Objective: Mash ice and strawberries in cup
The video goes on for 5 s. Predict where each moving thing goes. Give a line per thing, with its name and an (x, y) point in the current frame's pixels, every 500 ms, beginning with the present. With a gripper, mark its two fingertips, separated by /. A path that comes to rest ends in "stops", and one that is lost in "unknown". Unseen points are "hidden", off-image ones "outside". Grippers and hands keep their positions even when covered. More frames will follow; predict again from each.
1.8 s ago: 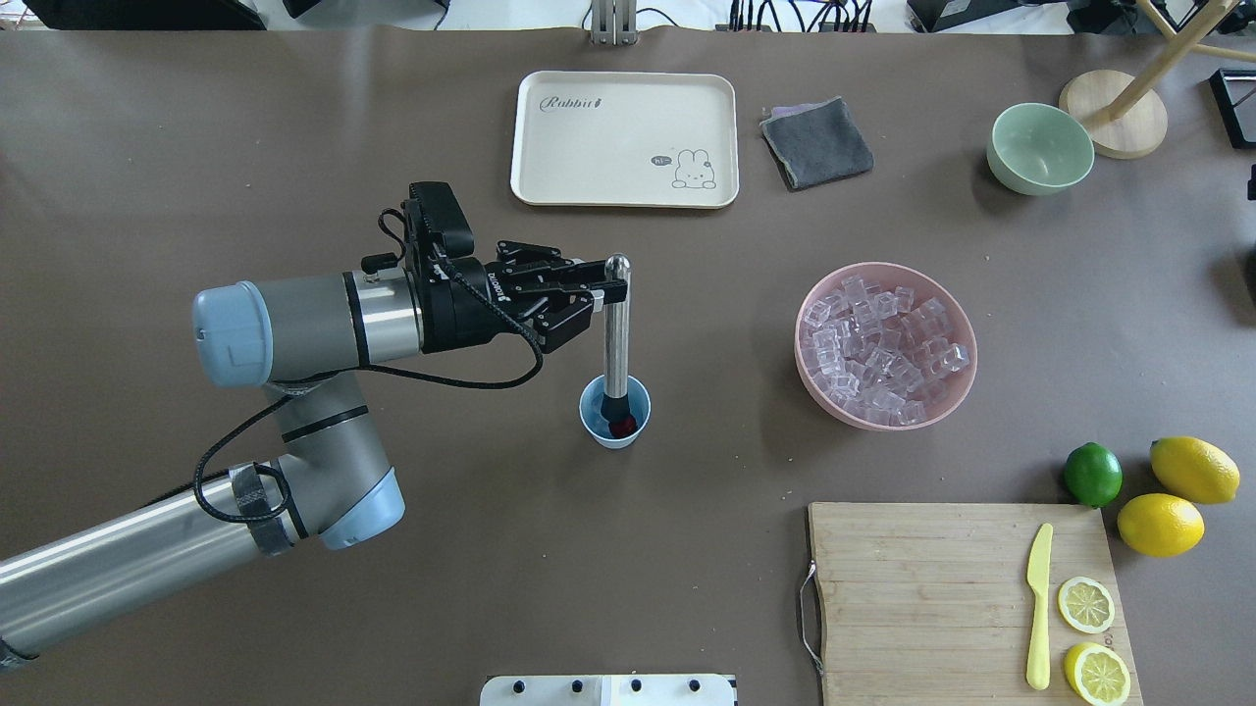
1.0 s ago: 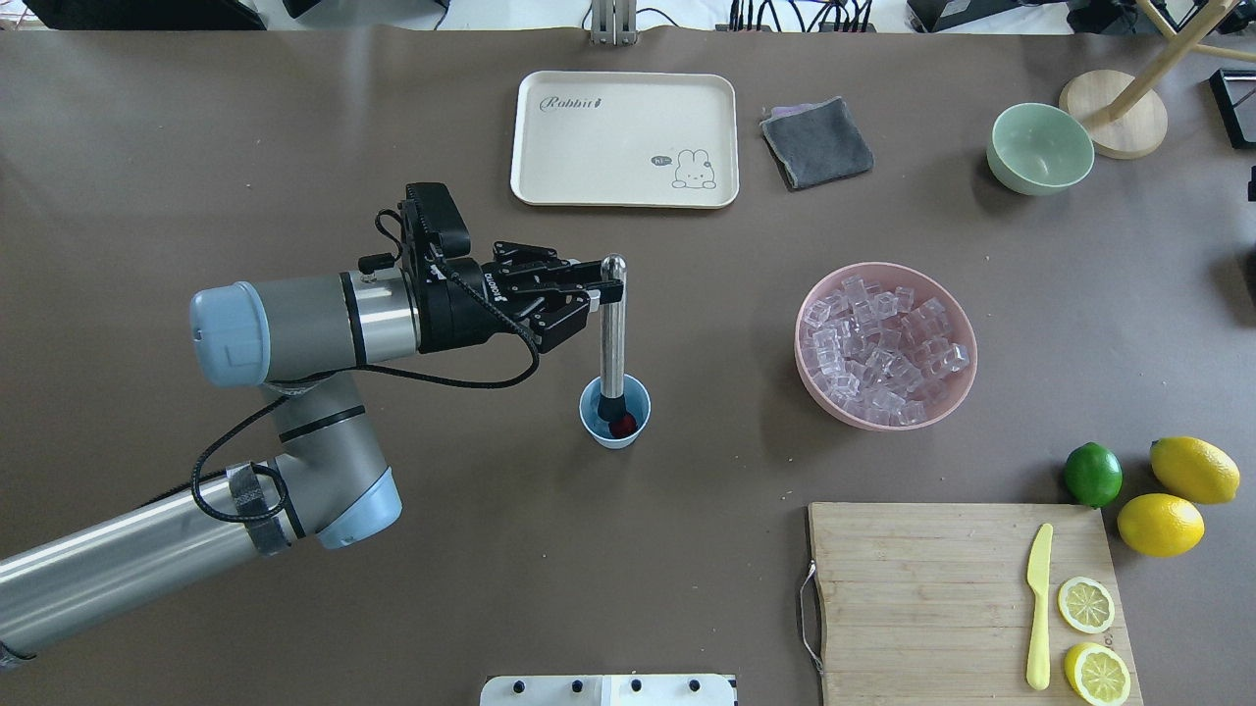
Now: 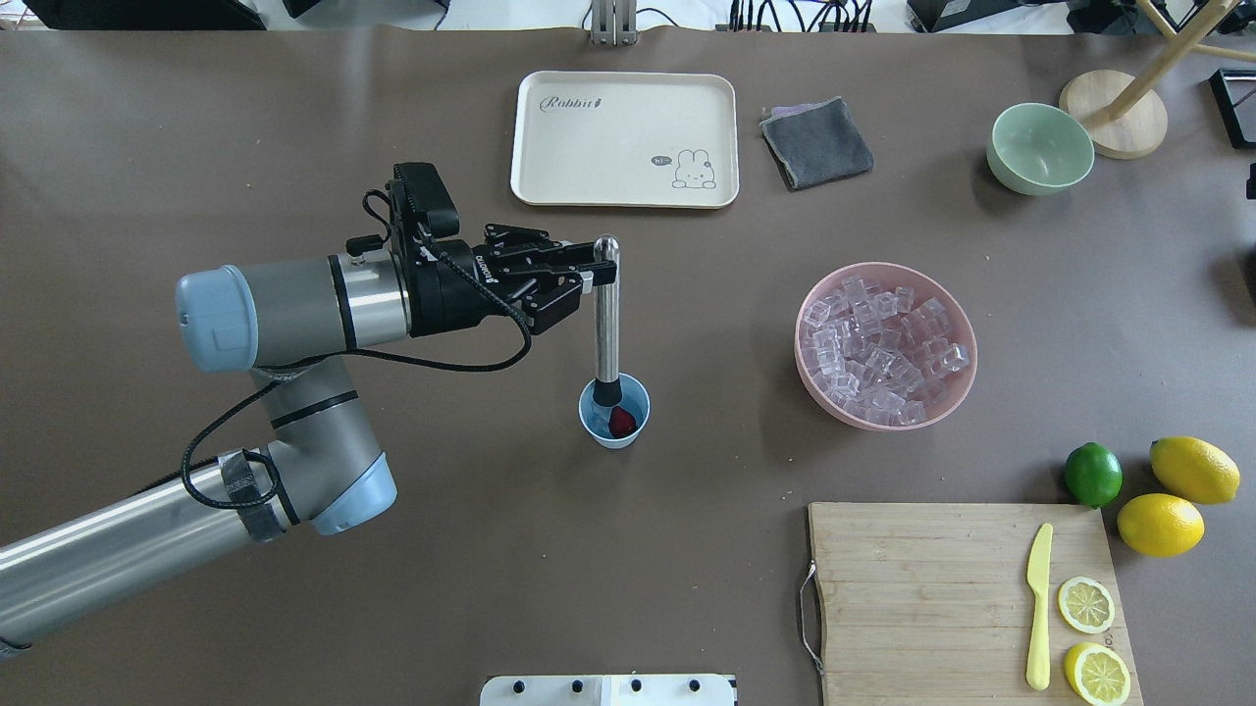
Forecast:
steel muddler with black tip: (606, 322) (613, 321) (620, 320) (587, 259) (474, 153) (297, 95) (185, 59) hidden hidden hidden hidden
robot's left gripper: (602, 255)/(613, 270) (606, 268)/(617, 284) (619, 269)/(630, 285) (586, 187)/(597, 199) (469, 31)/(479, 35) outside outside outside outside outside outside
robot's right gripper: (1254, 189)/outside outside outside outside outside (1251, 179)/outside (1239, 172)/outside (1199, 179)/outside (1174, 182)/outside stops

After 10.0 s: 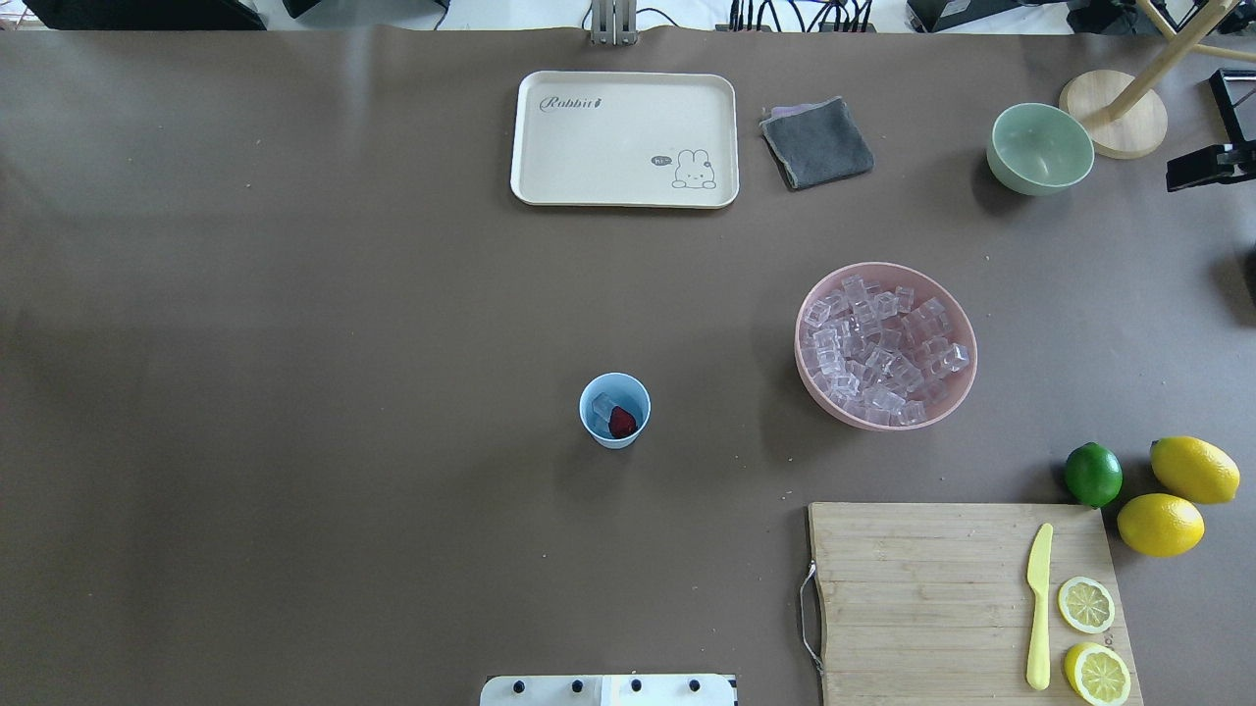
robot's right gripper: (1174, 181)/outside (1171, 180)/outside (1172, 184)/outside (1197, 190)/outside outside outside outside outside stops

